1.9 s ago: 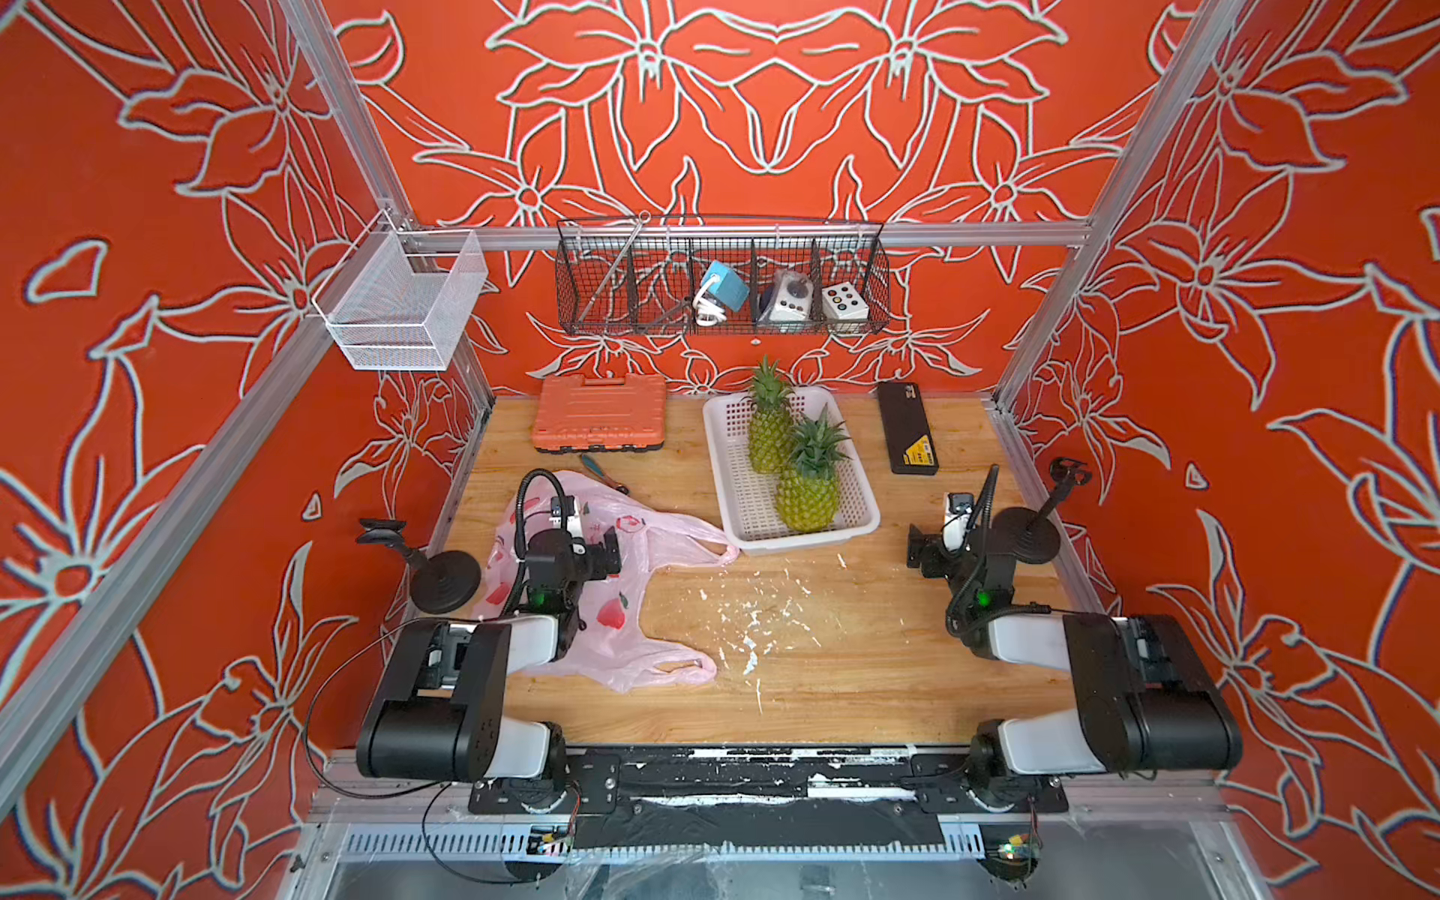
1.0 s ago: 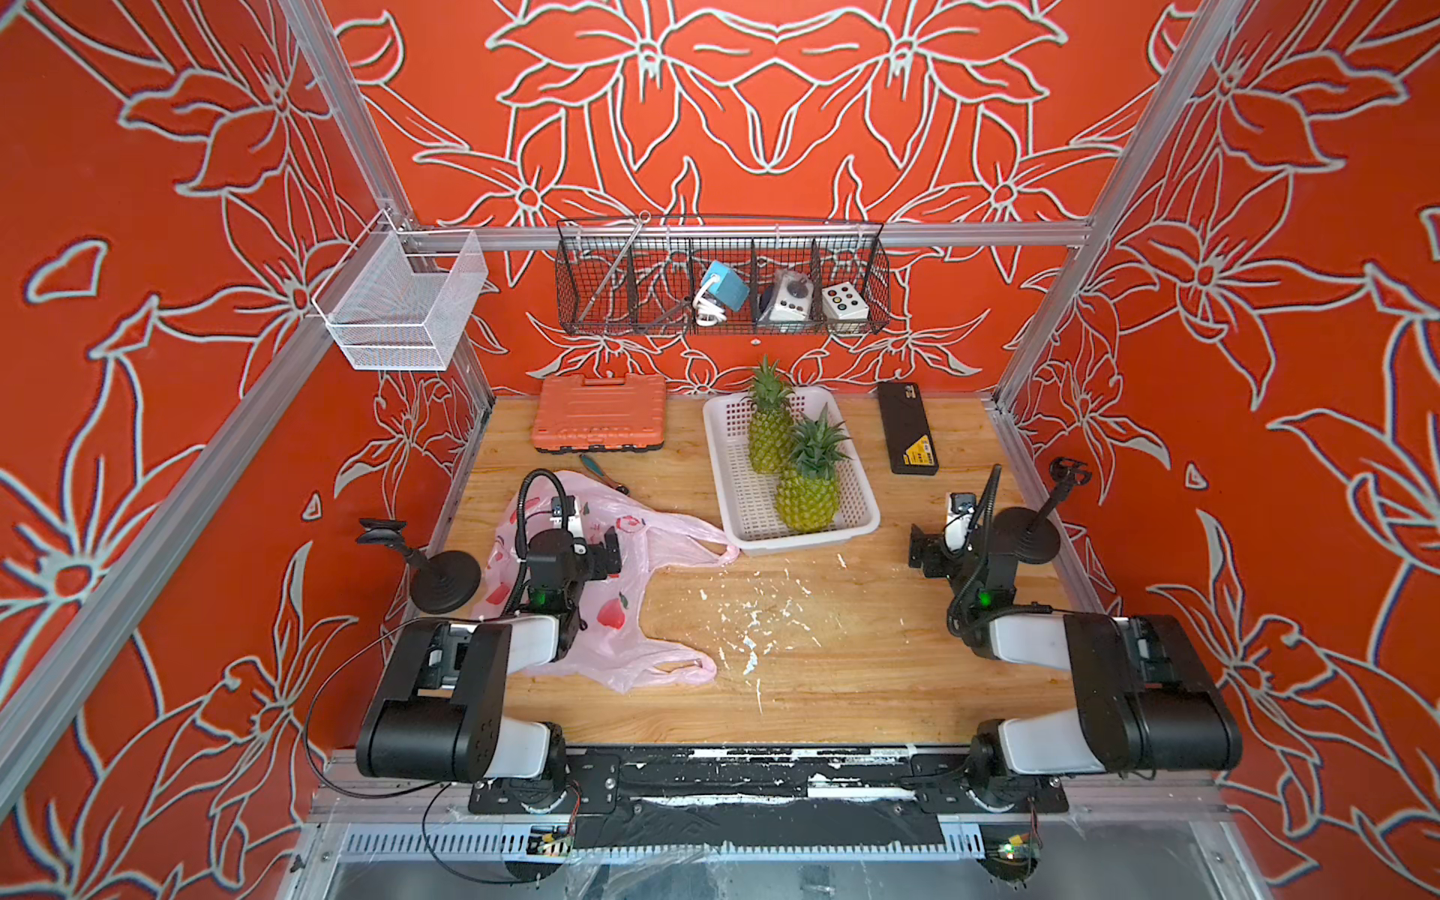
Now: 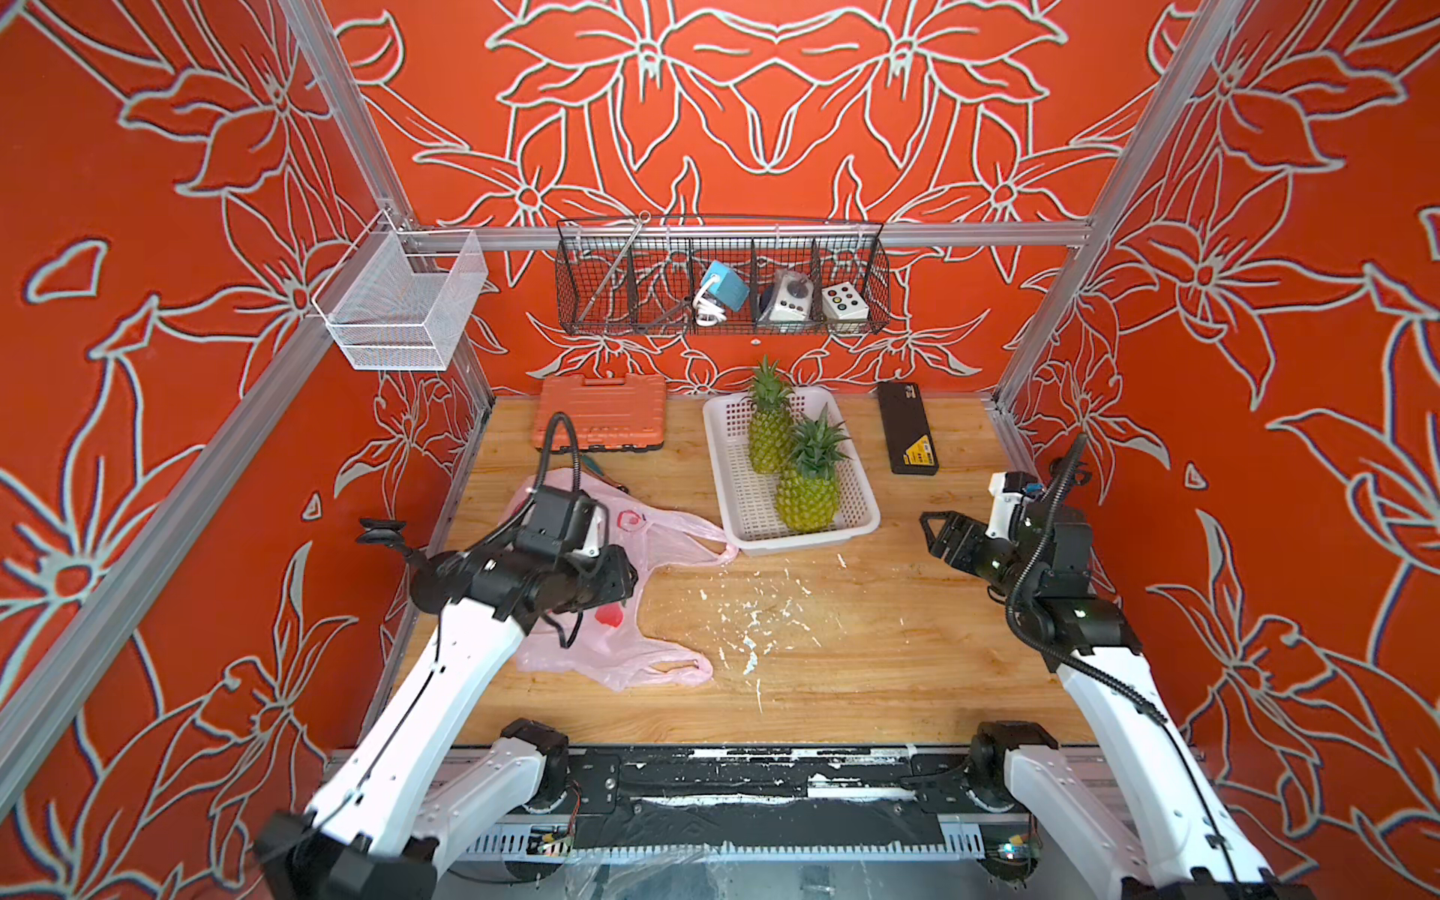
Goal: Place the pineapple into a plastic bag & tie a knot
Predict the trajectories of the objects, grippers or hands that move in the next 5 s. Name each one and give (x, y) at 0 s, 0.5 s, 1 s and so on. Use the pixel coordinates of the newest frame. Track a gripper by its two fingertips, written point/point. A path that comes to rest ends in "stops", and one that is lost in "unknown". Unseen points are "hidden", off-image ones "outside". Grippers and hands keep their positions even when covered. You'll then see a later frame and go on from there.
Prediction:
pink plastic bag: (596, 578) (596, 578) (596, 578) (604, 572) (608, 562) (633, 551) (660, 552) (671, 558) (675, 556) (681, 551) (687, 545)
yellow-green pineapple: (810, 479) (810, 479) (810, 479) (810, 479) (810, 479) (810, 479) (810, 479) (809, 476) (816, 462) (837, 441) (858, 420)
robot's left gripper: (608, 583)/(636, 575) (621, 604)/(658, 607) (622, 592)/(643, 597) (634, 577)/(635, 578) (631, 495)/(632, 495) (623, 481)/(624, 481) (661, 528)/(662, 527) (662, 507)/(663, 507) (661, 505)/(661, 504) (662, 493)/(663, 493) (665, 486)/(666, 486)
robot's right gripper: (923, 516)/(959, 530) (901, 525)/(937, 540) (898, 527)/(933, 542) (891, 531)/(925, 544) (840, 515)/(887, 514) (826, 487)/(875, 482) (809, 477)/(856, 469) (792, 447)/(837, 440) (796, 435)/(816, 433) (823, 399)/(845, 396) (848, 374)/(868, 368)

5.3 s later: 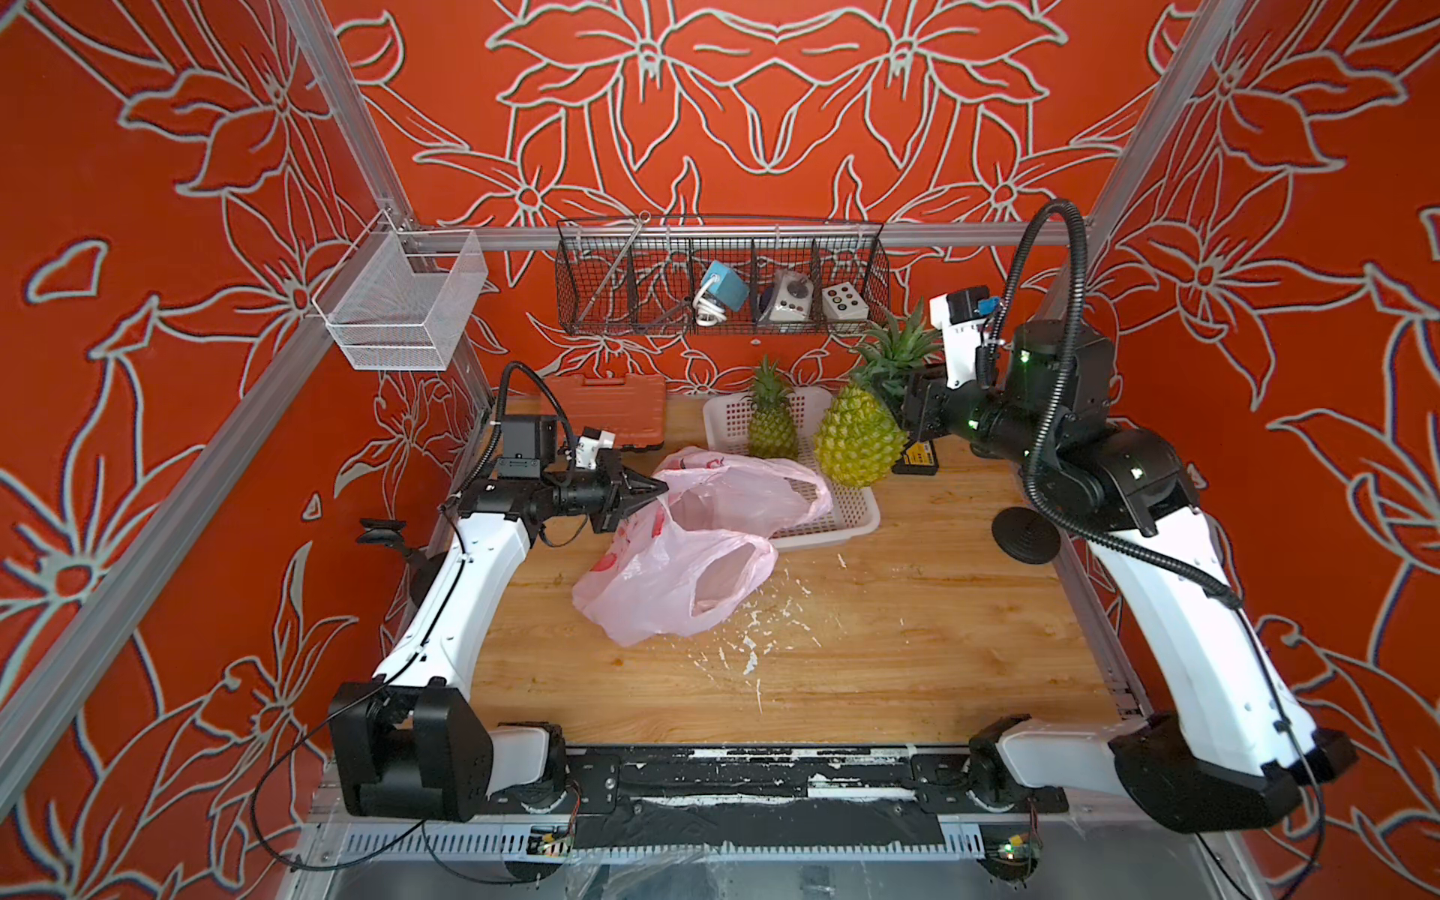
pink plastic bag: (691, 542) (686, 540) (677, 544) (671, 544) (670, 545) (656, 548) (651, 552) stops
yellow-green pineapple: (871, 407) (860, 424) (793, 461) (742, 478) (720, 484) (698, 498) (670, 521) (656, 527) stops
robot's left gripper: (666, 488)/(666, 487) (666, 487)/(667, 486) (667, 487)/(667, 486) (669, 492)/(669, 492) (669, 493)/(669, 492) (670, 484)/(670, 483) (667, 490)/(667, 490) (649, 498)/(649, 498) (641, 503)/(641, 503) stops
robot's right gripper: (875, 378)/(899, 373) (895, 381)/(916, 374) (797, 437)/(815, 430) (736, 466)/(756, 460) (729, 455)/(748, 454) (704, 494)/(721, 494) (680, 507)/(710, 507) (749, 445)/(795, 432) (781, 427)/(826, 422) (763, 438)/(805, 432) (747, 430)/(792, 425)

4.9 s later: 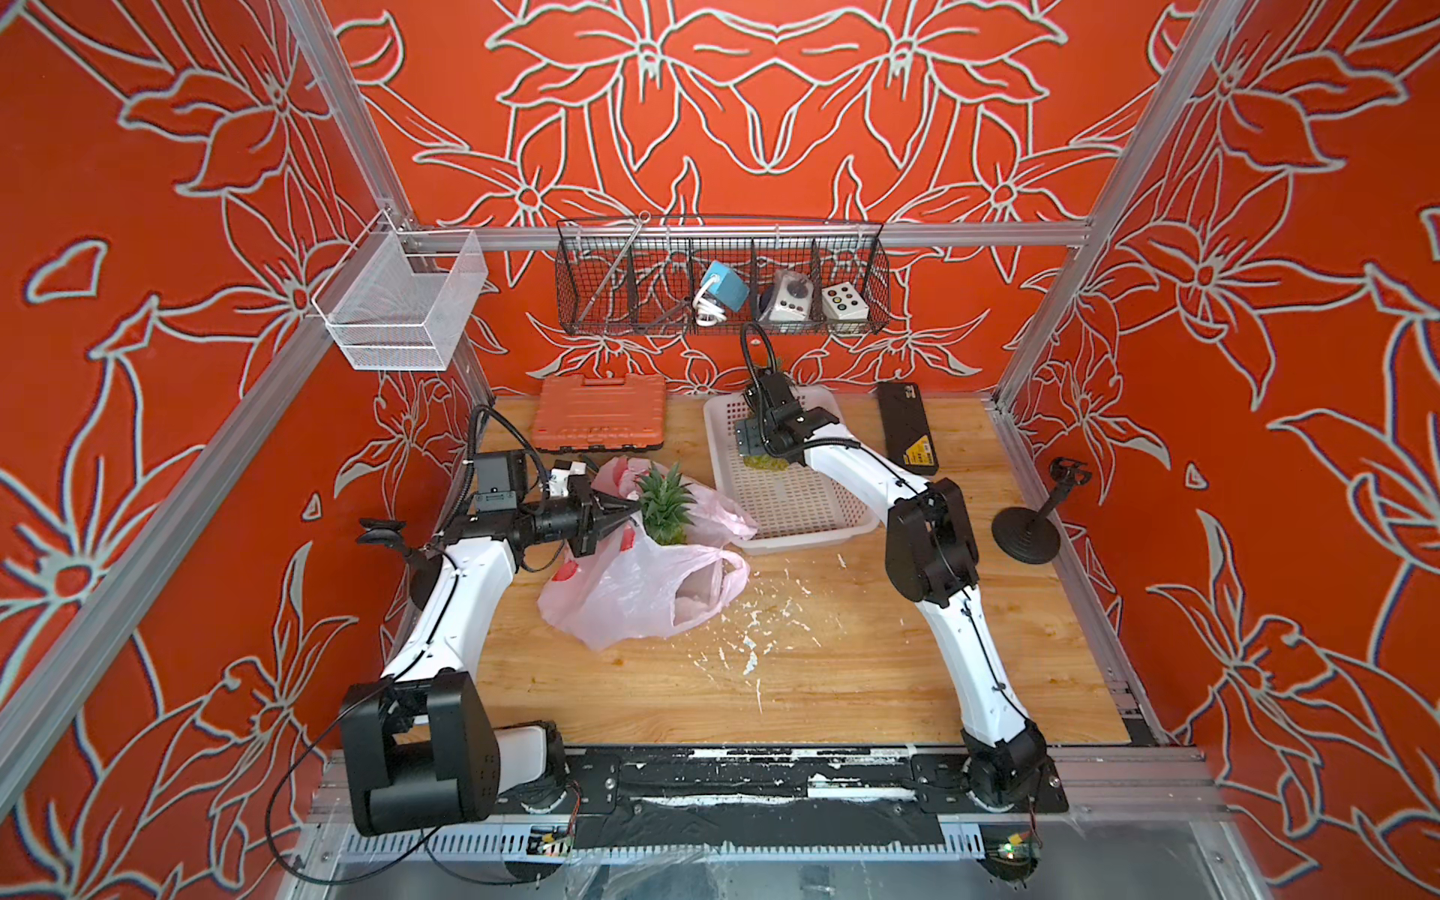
pink plastic bag: (641, 556) (641, 556) (641, 556) (639, 556) (637, 556) (628, 559) (620, 556) (614, 546) stops
yellow-green pineapple: (648, 529) (648, 529) (648, 529) (661, 520) (659, 522) (649, 522) (634, 519) (621, 512) stops
yellow-green pineapple: (765, 418) (769, 418) (774, 435) (808, 409) (749, 504) (696, 535) (669, 537) (657, 530) stops
robot's left gripper: (640, 507)/(640, 507) (640, 507)/(640, 506) (641, 506)/(641, 506) (642, 511)/(642, 510) (642, 513)/(642, 513) (641, 518)/(641, 517) (638, 518)/(638, 517) (635, 512)/(635, 511) (608, 536)/(619, 517) (627, 601)/(637, 577) (654, 609)/(668, 581)
robot's right gripper: (748, 432)/(794, 425) (760, 427)/(781, 427) (770, 444)/(788, 445) (807, 421)/(826, 422) (750, 527)/(767, 520) (687, 567)/(705, 559) (660, 554)/(678, 548) (641, 559)/(661, 553) stops

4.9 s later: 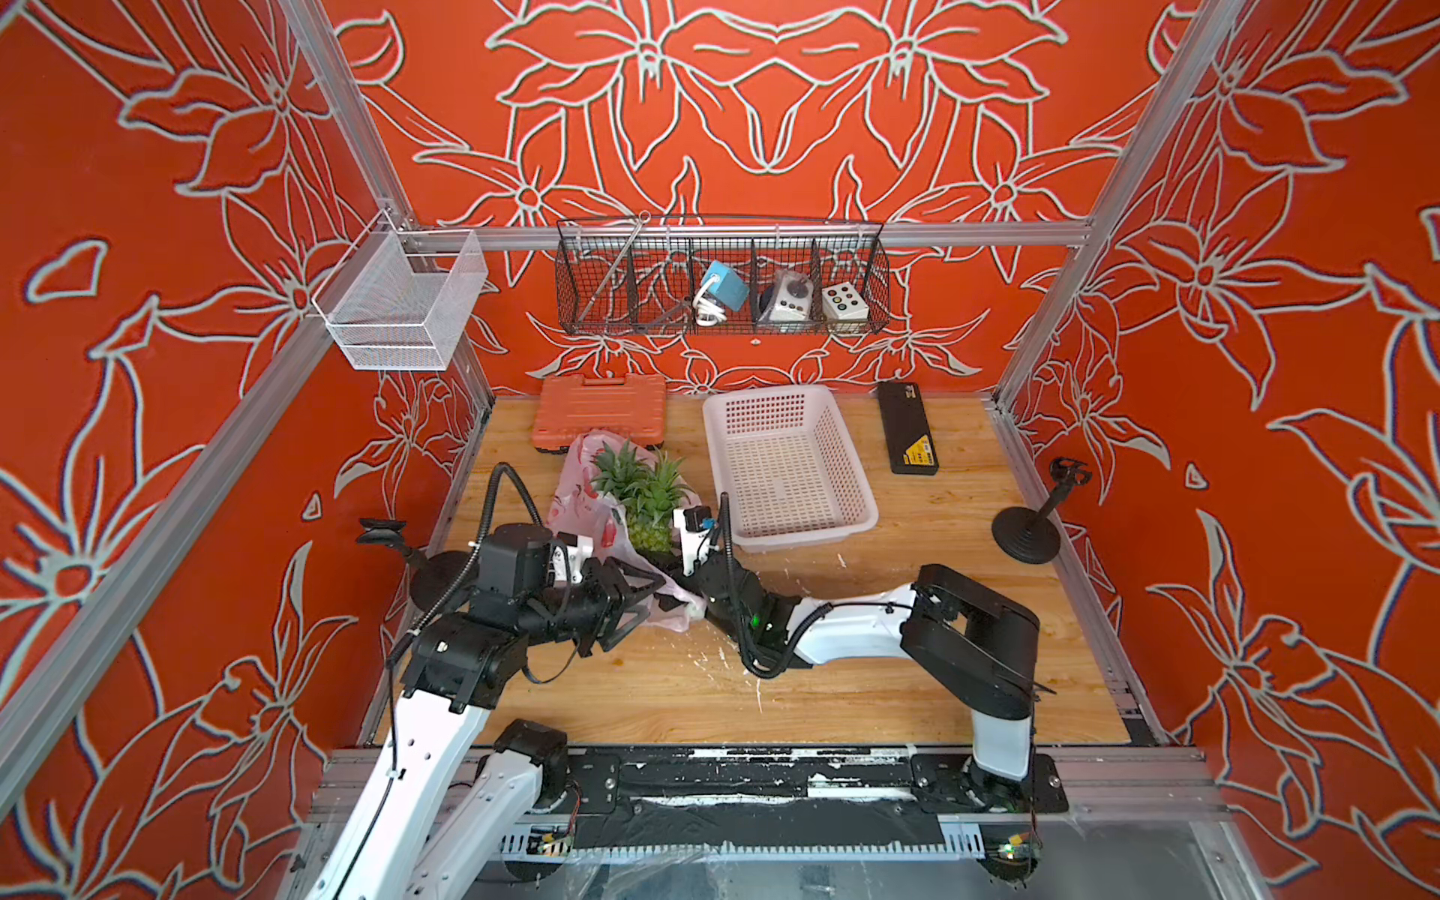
yellow-green pineapple: (652, 524) (652, 524) (650, 529) (652, 525) (647, 541) (662, 551) (678, 561) stops
robot's left gripper: (650, 609)/(664, 581) (668, 609)/(685, 583) (677, 598)/(677, 597) (669, 573)/(670, 572) (675, 568)/(675, 567) (666, 569)/(666, 569) stops
robot's right gripper: (642, 550)/(660, 543) (641, 551)/(660, 544) (640, 554)/(660, 546) (646, 552)/(663, 548) (616, 565)/(632, 559) (652, 575)/(681, 563) (695, 551)/(728, 536) (714, 466)/(740, 454) (683, 514)/(705, 511) (662, 499)/(683, 499) (655, 488)/(658, 489)

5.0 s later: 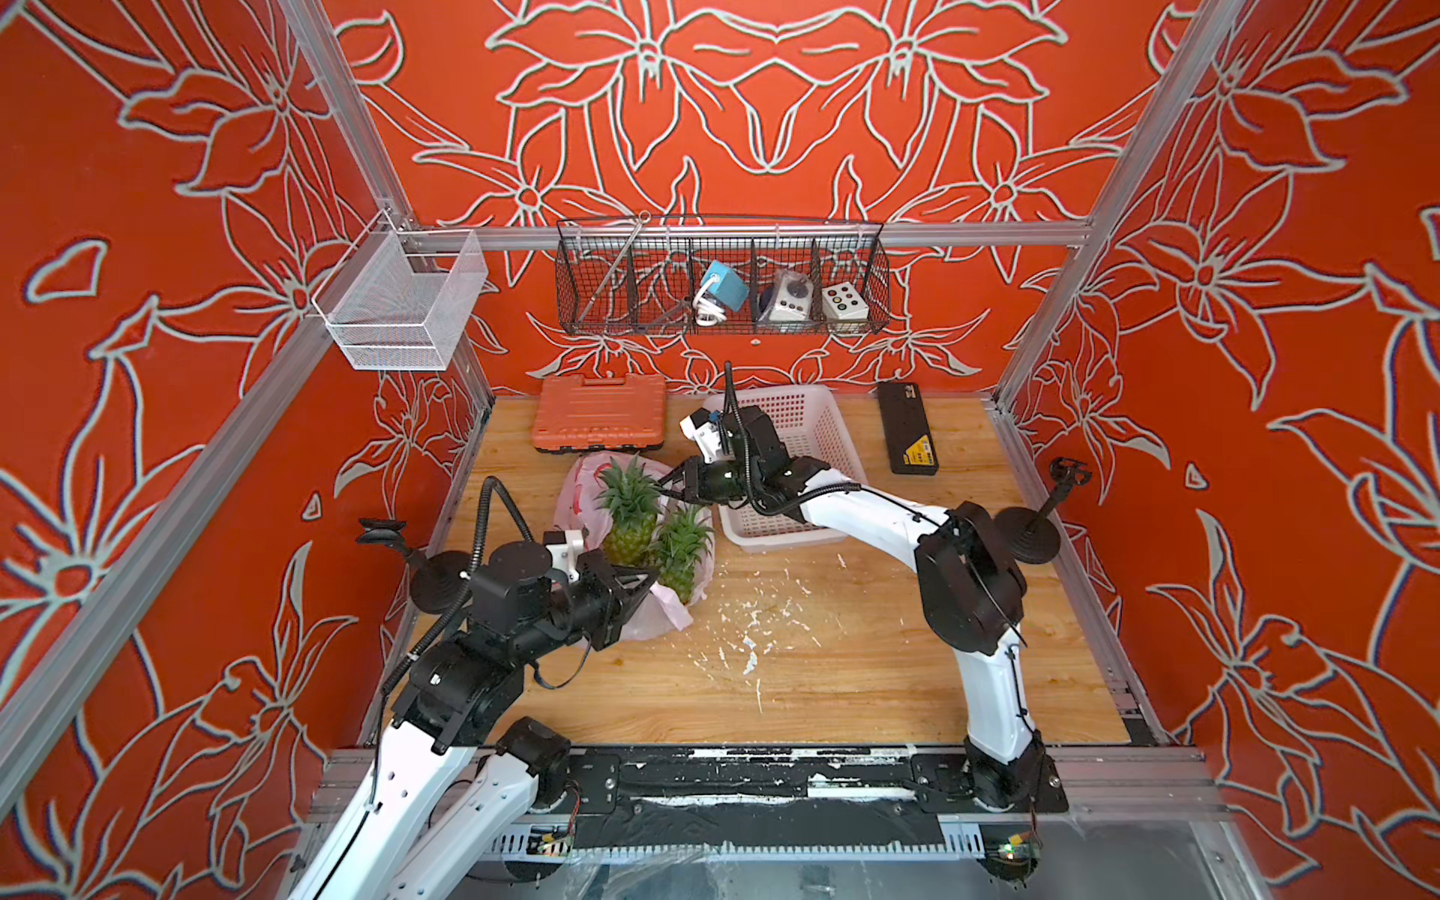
pink plastic bag: (630, 547) (686, 553) (697, 547) (706, 533) (694, 546) (685, 545) (684, 544) (684, 544) (695, 534) (702, 531) (687, 565)
yellow-green pineapple: (628, 517) (684, 544) (707, 538) (713, 531) (698, 545) (687, 547) (686, 547) (686, 547) (679, 543) (669, 551) (670, 576)
yellow-green pineapple: (677, 560) (722, 542) (689, 580) (698, 569) (683, 580) (673, 576) (673, 576) (673, 576) (699, 541) (696, 533) (693, 571)
white perforated plastic basket: (788, 466) (790, 463) (826, 468) stops
robot's left gripper: (658, 573)/(659, 572) (639, 518)/(639, 517) (596, 511)/(596, 510) (623, 496)/(623, 496) (631, 481)/(631, 480) (637, 466)/(637, 465) (640, 467)/(640, 466) (632, 465)/(632, 464) (616, 446)/(616, 446) (585, 388)/(585, 387) (623, 449)/(623, 448)
robot's right gripper: (655, 488)/(659, 489) (705, 452)/(705, 452) (789, 427)/(789, 427) (804, 427)/(804, 427) (799, 445)/(813, 452) (756, 492)/(786, 473) (720, 548)/(751, 515) (720, 545)/(744, 513) (769, 487)/(770, 487) (851, 425)/(851, 425) (790, 478)/(793, 477)

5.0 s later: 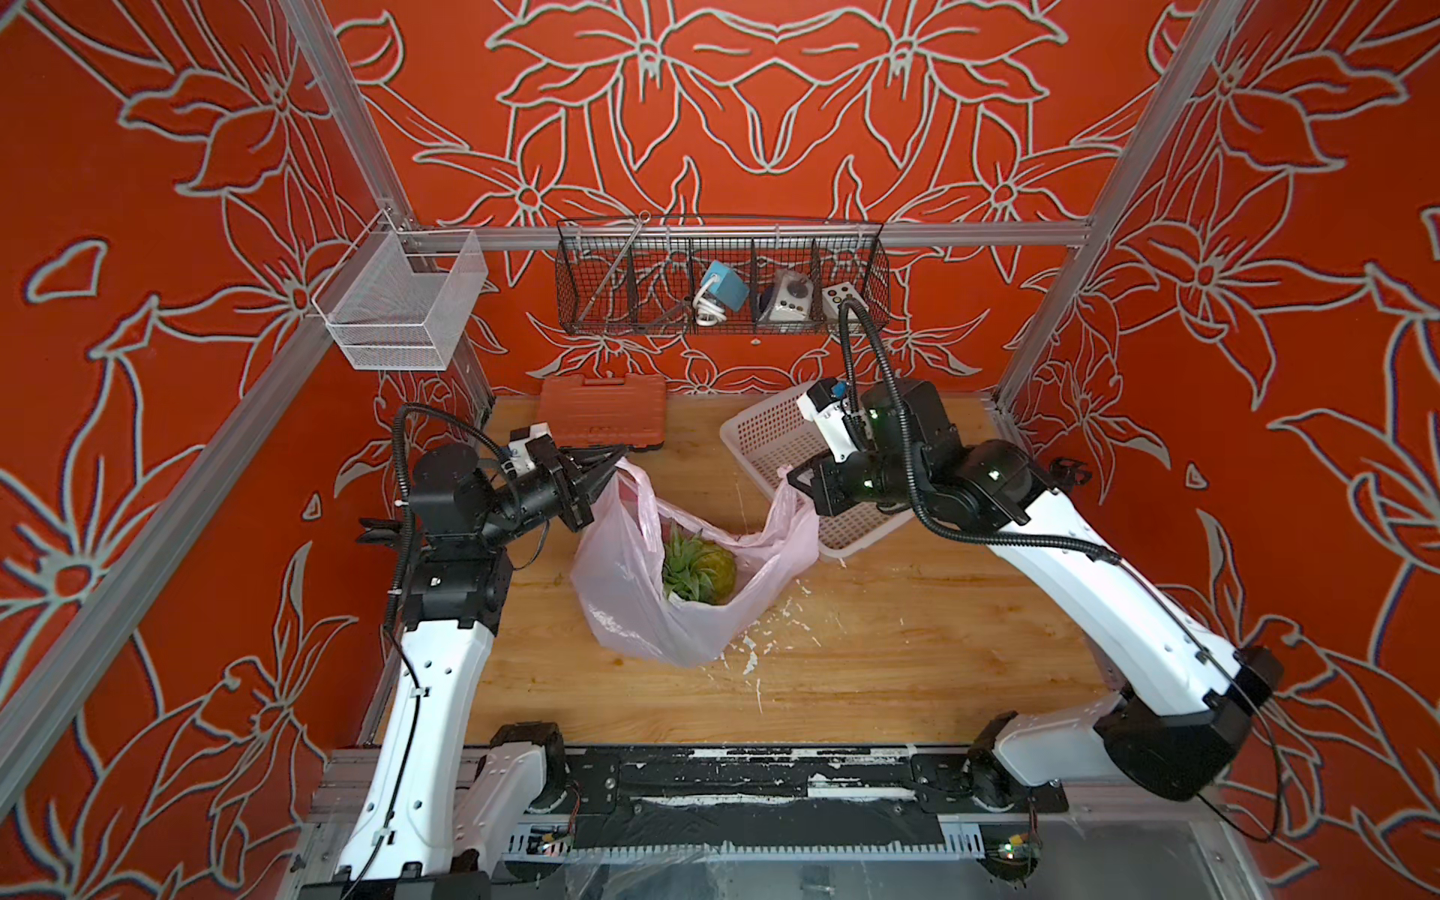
pink plastic bag: (686, 567) (718, 560) (684, 571) (690, 575) (691, 576) (691, 576) (734, 553) stops
yellow-green pineapple: (693, 574) (734, 556) (702, 601) (715, 606) (718, 607) (722, 607) (760, 592) stops
robot's left gripper: (626, 450)/(626, 449) (645, 445)/(645, 444) (649, 437)/(649, 436) (647, 442)/(647, 441) (647, 445)/(646, 444) (647, 447)/(647, 446) (633, 490)/(638, 454) (637, 469)/(659, 467) (652, 477)/(688, 494) (689, 461)/(716, 480) (706, 486)/(719, 495)
robot's right gripper: (790, 476)/(793, 475) (817, 474)/(817, 474) (820, 451)/(858, 430) (707, 460)/(730, 443) (646, 488)/(660, 474) (642, 481)/(645, 479) (716, 449)/(716, 449) (709, 460)/(709, 460) (694, 458)/(694, 458) stops

